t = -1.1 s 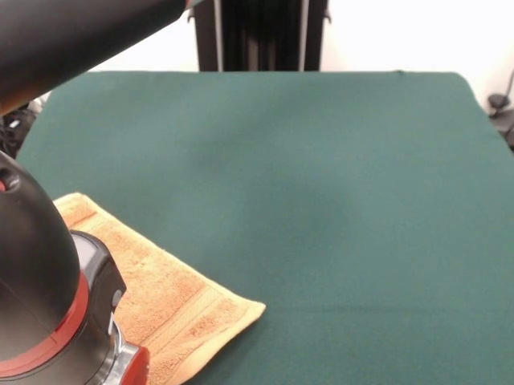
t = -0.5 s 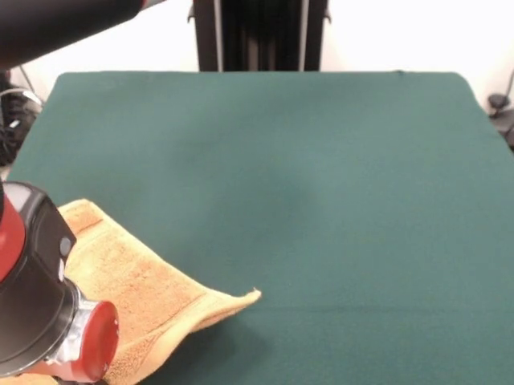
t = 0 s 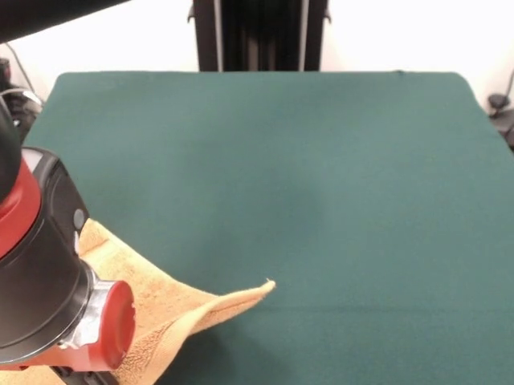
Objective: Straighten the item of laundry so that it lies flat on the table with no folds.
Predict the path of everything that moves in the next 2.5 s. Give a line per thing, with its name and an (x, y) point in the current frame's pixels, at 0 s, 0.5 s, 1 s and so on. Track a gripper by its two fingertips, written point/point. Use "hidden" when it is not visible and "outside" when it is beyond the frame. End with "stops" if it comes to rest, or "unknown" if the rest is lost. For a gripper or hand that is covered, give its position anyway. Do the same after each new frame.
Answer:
orange towel: (100, 319) (108, 321) (111, 323) (114, 325) (115, 327) (108, 326)
black robot gripper: (90, 383)/(114, 383) (106, 383)/(131, 383) (116, 383)/(140, 383) (120, 383)/(145, 383) outside outside

